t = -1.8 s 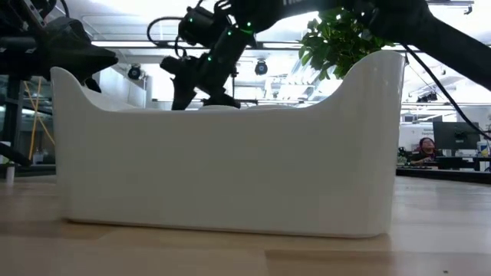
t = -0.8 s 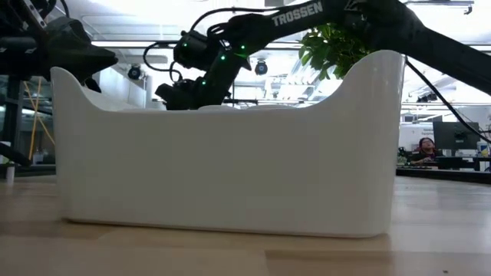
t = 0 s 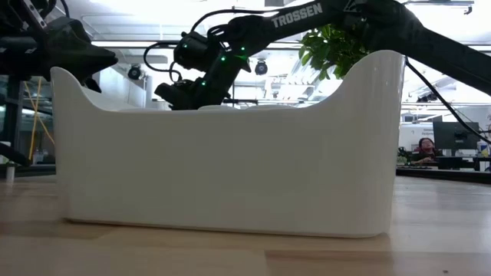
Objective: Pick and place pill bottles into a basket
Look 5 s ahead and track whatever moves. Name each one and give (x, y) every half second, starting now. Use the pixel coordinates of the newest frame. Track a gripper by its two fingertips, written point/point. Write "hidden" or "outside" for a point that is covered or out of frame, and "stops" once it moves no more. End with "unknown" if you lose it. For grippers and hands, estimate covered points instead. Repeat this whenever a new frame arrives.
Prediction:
wide white pill bottle: hidden hidden hidden hidden (190, 101) (187, 67) (183, 36) (185, 22) (181, 52) (176, 92) (159, 134)
robot's right gripper: (171, 145)/(185, 150) (173, 145)/(183, 149) (175, 138)/(185, 142) (183, 120)/(193, 124) (186, 75)/(196, 82) (181, 43)/(194, 55) (174, 10)/(191, 28) outside/(197, 11) (172, 7)/(198, 34) (162, 56)/(189, 76) (145, 87)/(171, 103)

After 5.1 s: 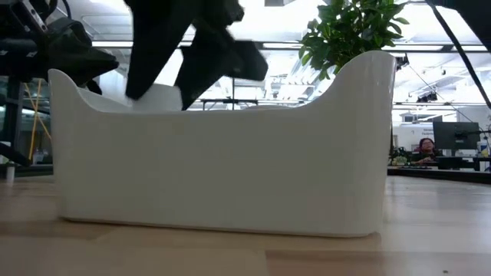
wide white pill bottle: (155, 142) (134, 153) stops
robot's left gripper: (119, 66)/(115, 58) (119, 66)/(115, 58) (119, 66)/(115, 58) (118, 65)/(114, 58) (118, 65)/(114, 58) (118, 65)/(114, 58) (118, 65)/(114, 58) (116, 65)/(112, 57) (113, 62)/(109, 53) (112, 61)/(107, 52) (110, 59)/(105, 50)
robot's right gripper: (141, 100)/(168, 115) (110, 91)/(148, 116) (109, 78)/(145, 106) (130, 51)/(154, 75) (140, 53)/(163, 82) (205, 103)/(225, 115) (258, 122)/(273, 120) (256, 125)/(280, 123) (265, 134)/(288, 130) (267, 117)/(287, 114) (266, 113)/(286, 112)

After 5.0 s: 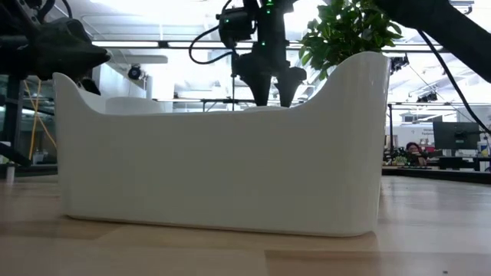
robot's right gripper: (266, 113)/(286, 112) (267, 81)/(285, 85) (332, 101)/(344, 100) (309, 134)/(326, 132) (290, 133)/(310, 136) (291, 150)/(311, 152) (282, 154)/(303, 157) (284, 163)/(304, 165) (285, 163)/(300, 165) (287, 164)/(298, 164) (275, 139)/(285, 140)

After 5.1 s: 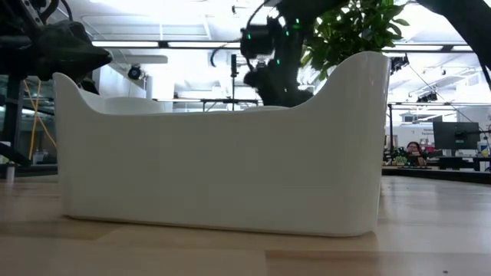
orange pill bottle: hidden (254, 65) (251, 38) (244, 49) (223, 61) (214, 79) (201, 106) (187, 135) (178, 153) stops
robot's right gripper: (270, 128)/(281, 130) (246, 64)/(259, 72) (238, 27)/(256, 46) (240, 66)/(268, 93) (201, 55)/(231, 83) (197, 62)/(226, 88) (189, 112)/(220, 133) (161, 82)/(206, 125) (177, 56)/(218, 110) (195, 50)/(220, 81) (204, 79)/(223, 95)

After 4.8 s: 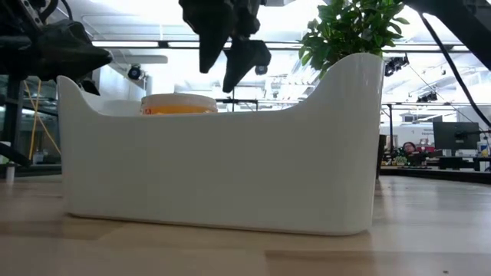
robot's right gripper: (205, 73)/(226, 91) (203, 89)/(222, 99) (233, 104)/(247, 106) (259, 137)/(273, 132) (247, 139)/(263, 136) (245, 139)/(264, 139) (245, 139)/(265, 139) (246, 139)/(268, 139) (247, 150)/(270, 149) (248, 163)/(270, 160) (247, 173)/(268, 169)

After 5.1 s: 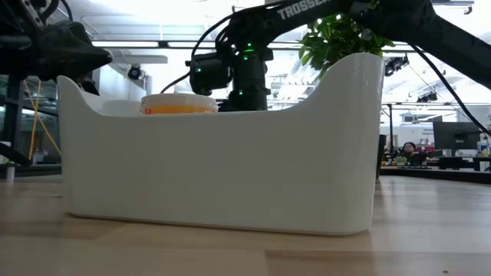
orange pill bottle: (178, 153) (178, 153) (178, 153) (178, 153) (178, 153) (178, 153) (178, 153) (179, 153) (179, 152) (171, 152) (166, 153)
slim white pill bottle: hidden hidden hidden (250, 119) (262, 64) (259, 34) (263, 61) (280, 113) (278, 140) (273, 156) (272, 156)
robot's left gripper: (112, 61)/(107, 52) (112, 61)/(107, 52) (112, 61)/(107, 52) (112, 61)/(107, 52) (114, 62)/(110, 54) (120, 66)/(117, 58) stops
robot's right gripper: (248, 173)/(268, 169) (246, 172)/(257, 170) (248, 170)/(260, 169) (241, 131)/(253, 133) (253, 81)/(267, 88) (235, 45)/(260, 62) (233, 88)/(263, 101) (260, 144)/(286, 147) (252, 159)/(283, 161) (238, 149)/(282, 155) (215, 84)/(257, 104)

